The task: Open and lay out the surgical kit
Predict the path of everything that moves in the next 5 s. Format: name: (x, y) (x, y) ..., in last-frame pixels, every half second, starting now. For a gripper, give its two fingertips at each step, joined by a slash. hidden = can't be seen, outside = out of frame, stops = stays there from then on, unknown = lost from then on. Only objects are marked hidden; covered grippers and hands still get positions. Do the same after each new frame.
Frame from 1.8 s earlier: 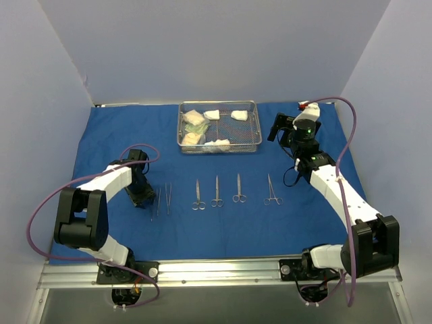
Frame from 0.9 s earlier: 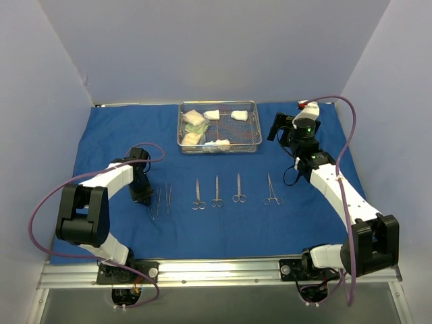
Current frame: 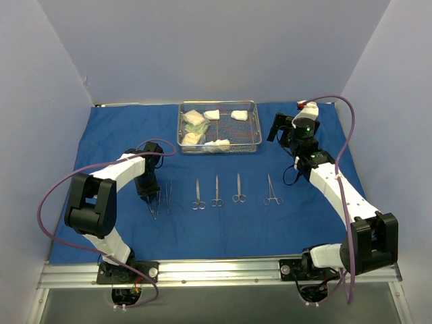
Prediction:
robot's left gripper: (148, 203)/(150, 202) (148, 205)/(151, 204) (148, 202)/(148, 202) (147, 197)/(147, 197) (147, 197)/(147, 197) (133, 197)/(154, 194) (133, 161)/(155, 152) (154, 144)/(174, 136) (166, 137)/(183, 130) (174, 141)/(183, 138) (175, 142)/(183, 139)
robot's right gripper: (273, 130)/(296, 134) (273, 130)/(296, 134) (273, 130)/(295, 135) (273, 130)/(295, 135) (274, 131)/(297, 135) (273, 131)/(296, 136) (260, 128)/(283, 126) (216, 129)/(235, 122) (202, 126)/(220, 120) (194, 125)/(211, 119) (195, 122)/(202, 121)

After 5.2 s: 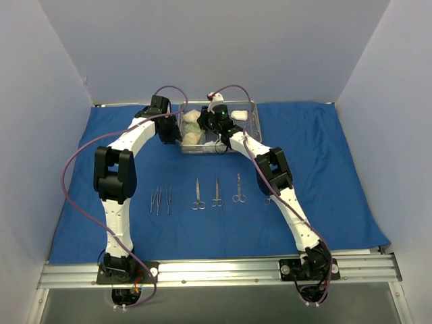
cream and green plastic packet: (193, 117) (196, 113) (203, 109) (235, 113) (265, 122) (265, 141) (256, 155) (261, 157) (272, 150) (281, 147) (281, 152)
robot's left gripper: (175, 142)/(182, 140) (178, 139)/(179, 139) (177, 138)/(179, 138) (174, 137)/(180, 134) (166, 122)/(185, 114) (174, 147)/(195, 141) (177, 165)/(198, 160) (176, 180)/(197, 174) (172, 182)/(193, 176) (167, 184)/(188, 178) (154, 187)/(177, 180)
robot's right gripper: (197, 120)/(199, 120) (200, 119)/(200, 119) (206, 109)/(206, 109) (240, 114)/(240, 114) (275, 126)/(275, 126) (269, 149)/(269, 149) (263, 160)/(263, 160) (267, 162)/(267, 162) (273, 156)/(273, 156) (285, 151)/(285, 151) (285, 157)/(285, 156)

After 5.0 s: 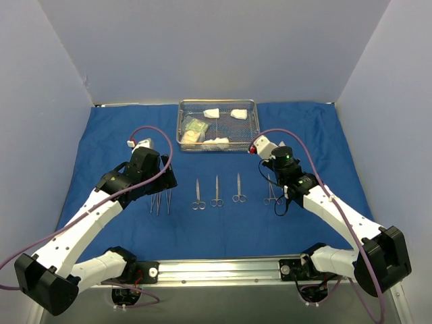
cream and green plastic packet: (281, 153) (284, 149) (286, 149) (286, 153) (285, 157) (267, 162) (264, 163) (266, 161) (270, 159) stops
robot's left gripper: (153, 188)/(176, 181) (146, 194)/(168, 186) (138, 199)/(161, 189) (135, 194)/(157, 182) (134, 198)/(155, 186) (137, 199)/(157, 186) stops
robot's right gripper: (285, 157)/(285, 157) (288, 154)/(289, 154) (299, 148)/(300, 147) (301, 151)/(301, 151) (292, 161)/(293, 161) (267, 165)/(267, 165) (263, 168)/(264, 169) (269, 162)/(270, 162) (274, 160)/(275, 160) (271, 163)/(273, 164) (268, 161)/(279, 167)

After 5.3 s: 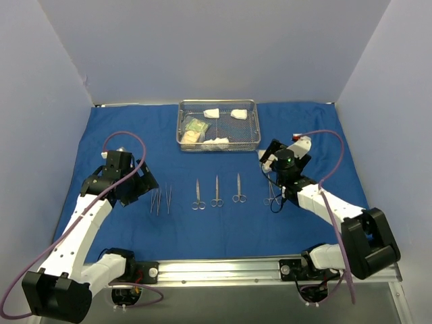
cream and green plastic packet: (269, 161) (268, 161) (266, 161) (265, 161) (264, 161) (263, 159) (265, 155) (268, 153) (267, 151) (273, 154) (275, 156)
robot's left gripper: (138, 198)/(158, 185) (138, 185)/(158, 172) (138, 185)/(157, 172) (135, 185)/(155, 172) (134, 187)/(154, 174) (131, 188)/(152, 175) (131, 188)/(151, 175) (130, 188)/(150, 176) (130, 189)/(150, 176) (132, 188)/(151, 175) (135, 187)/(154, 174)
robot's right gripper: (269, 152)/(289, 161) (258, 146)/(279, 150) (252, 154)/(270, 157) (239, 162)/(261, 158) (248, 170)/(263, 165) (261, 168)/(262, 168) (264, 161)/(264, 161) (269, 154)/(269, 154) (272, 159)/(272, 159) (281, 165)/(281, 166) (280, 165)/(280, 165)

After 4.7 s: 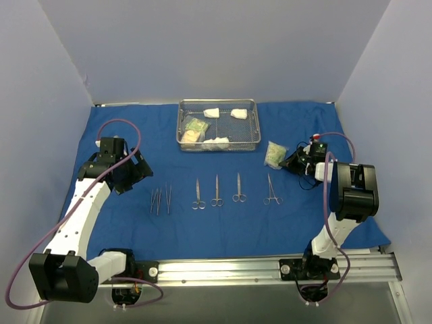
beige plastic packet: (192, 136) (192, 136) (192, 136) (192, 136) (192, 136) (192, 136) (192, 136) (191, 136) (193, 132) (207, 136) (220, 153)
robot's left gripper: (132, 187)/(152, 174) (136, 187)/(155, 175) (138, 182)/(157, 170) (146, 139)/(166, 129) (181, 101)/(201, 103) (190, 117)/(209, 121) (191, 123)/(209, 126) (193, 126)/(206, 129) (198, 125)/(201, 126) (209, 92)/(210, 92) (239, 141)/(239, 142)
robot's right gripper: (280, 165)/(280, 165) (280, 166)/(280, 166) (280, 165)/(280, 165) (276, 158)/(290, 162) (287, 139)/(306, 143) (289, 142)/(308, 146) (289, 142)/(309, 147) (289, 145)/(309, 149) (289, 144)/(309, 149) (286, 141)/(306, 145) (266, 136)/(285, 136)

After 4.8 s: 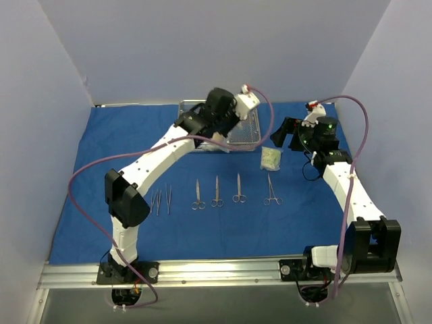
green plastic packet: hidden (239, 159) (241, 167) (236, 155) (238, 138) (241, 128) (246, 157) (246, 164) (247, 162) (250, 163) (251, 163)
beige plastic packet: (219, 140) (223, 174) (225, 182) (221, 167) (220, 150) (219, 137) stops
robot's left gripper: (231, 122)/(231, 123) (240, 160)/(240, 161) (240, 169)/(240, 169) (231, 144)/(231, 144) (214, 109)/(224, 127) (208, 114)/(221, 128) (199, 141)/(215, 148) (202, 158)/(217, 162) (202, 162)/(218, 167) stops
robot's right gripper: (272, 137)/(291, 139) (258, 145)/(274, 146) (235, 156)/(248, 155) (231, 136)/(231, 136) (228, 112)/(228, 112) (242, 119)/(242, 119) (245, 148)/(245, 148) (247, 154)/(247, 154) (247, 152)/(251, 152) (255, 148)/(263, 149) (250, 158)/(254, 158)

